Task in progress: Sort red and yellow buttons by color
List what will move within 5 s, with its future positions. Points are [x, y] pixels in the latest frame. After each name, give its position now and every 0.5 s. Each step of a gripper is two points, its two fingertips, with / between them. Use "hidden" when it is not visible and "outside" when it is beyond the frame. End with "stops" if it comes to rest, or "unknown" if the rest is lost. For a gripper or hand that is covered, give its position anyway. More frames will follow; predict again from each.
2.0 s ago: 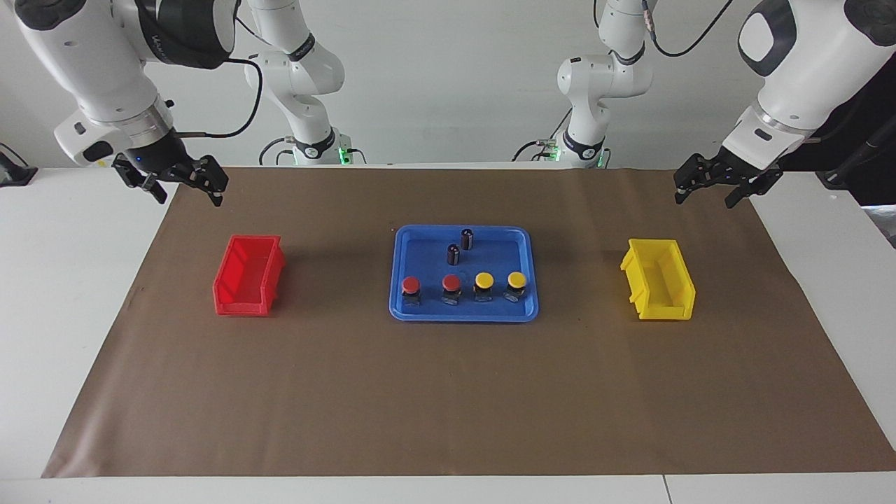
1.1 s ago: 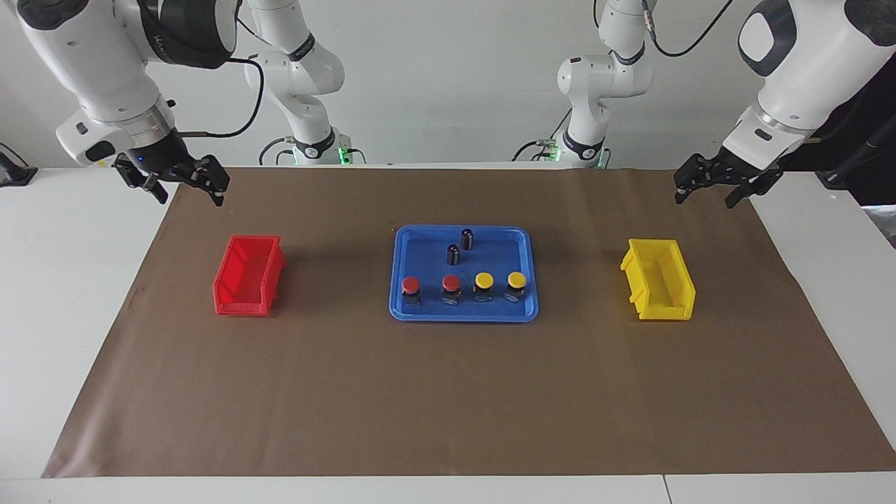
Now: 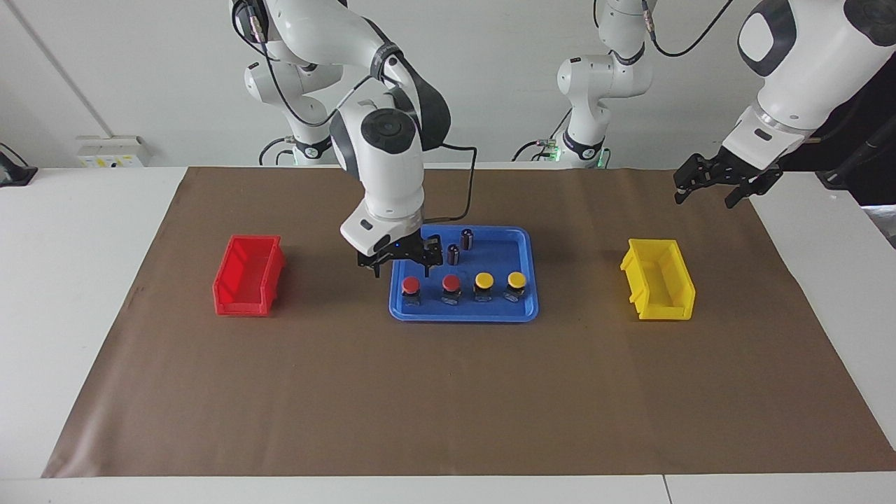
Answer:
red push button: [410, 290] [410, 290] [410, 290] [408, 287] [311, 259] [225, 251] [245, 256] [251, 259] stops
yellow push button: [515, 286] [515, 286] [515, 286] [515, 286] [515, 286] [515, 286] [515, 286] [515, 286] [521, 283] [541, 269] [646, 253]
robot's left gripper: [682, 200]/[728, 203] [682, 200]/[728, 203] [682, 200]/[728, 203] [682, 201]/[729, 204] [590, 238]/[634, 239] [527, 281]/[563, 279] [509, 285]/[543, 283] [504, 283]/[536, 281] [510, 284]/[528, 283] [527, 268]/[544, 265] [649, 244]/[668, 243]
robot's right gripper: [379, 276]/[424, 276] [394, 283]/[430, 283] [396, 286]/[426, 286] [400, 285]/[417, 285] [289, 250]/[310, 249] [211, 249]/[230, 246] [234, 253]/[252, 249] [241, 257]/[258, 253] [231, 253]/[261, 247] [268, 245]/[304, 241] [417, 259]/[449, 258]

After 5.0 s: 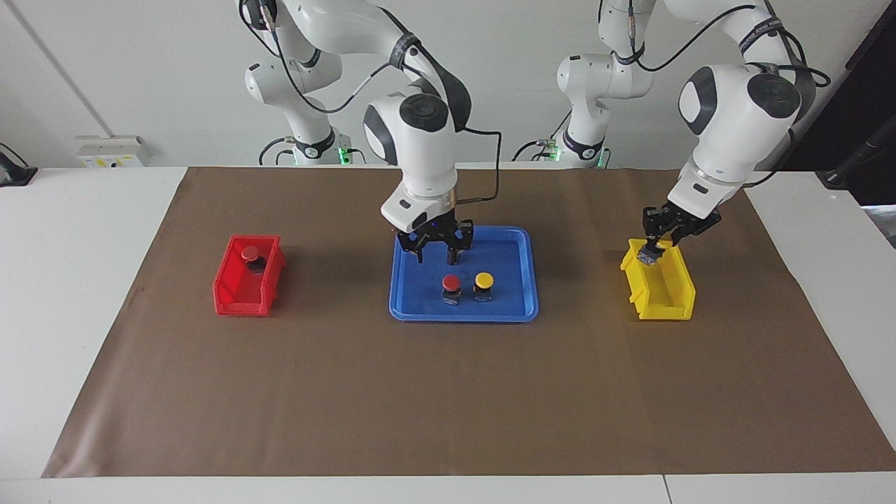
red push button: [451, 288] [451, 288] [451, 288] [436, 279] [252, 258] [236, 275] [243, 283] [245, 292] stops
yellow push button: [483, 286] [483, 286] [483, 286] [483, 286] [483, 286] [483, 286] [483, 286] [483, 286] [483, 286] [489, 286] [540, 287]
robot's left gripper: [654, 244]/[672, 243] [667, 254]/[684, 254] [658, 258]/[675, 258] [651, 258]/[667, 259] [655, 255]/[688, 257] [595, 242]/[638, 241] [489, 276]/[528, 273] [471, 279]/[509, 277] [469, 279]/[507, 277] [477, 285]/[497, 283] [525, 286]/[543, 283]
robot's right gripper: [422, 261]/[454, 260] [433, 288]/[463, 288] [438, 290]/[466, 289] [428, 282]/[446, 282] [241, 258]/[261, 253] [226, 276]/[245, 271] [233, 284]/[251, 280] [222, 282]/[255, 273] [171, 225]/[222, 215] [161, 194]/[212, 188] [159, 198]/[210, 193]

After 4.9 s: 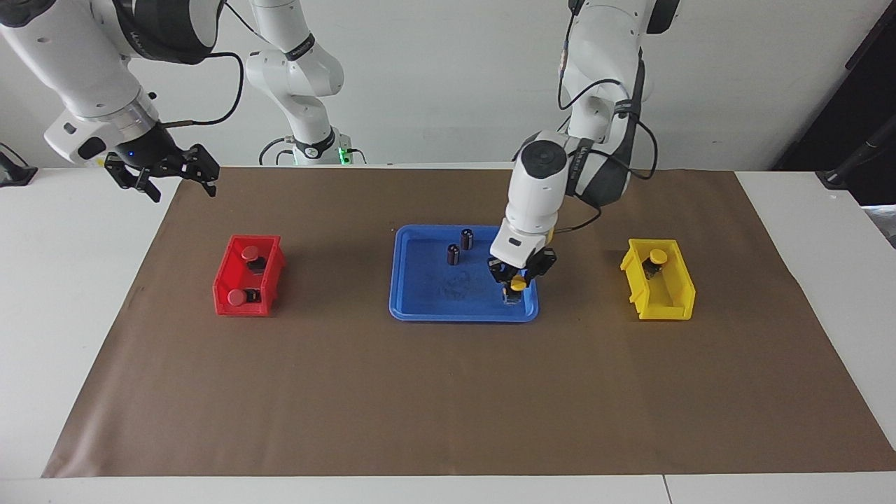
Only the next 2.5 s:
yellow push button: [514, 290] [639, 275] [681, 280] [674, 285] [667, 291] [664, 295]
robot's left gripper: [502, 288]/[518, 285] [640, 269]/[659, 267] [680, 276]/[699, 276] [671, 279]/[689, 280] [665, 286]/[682, 286] [658, 291]/[682, 291]
robot's right gripper: [159, 199]/[211, 194] [157, 197]/[208, 193] [158, 197]/[209, 193] [171, 199]/[223, 193] stops

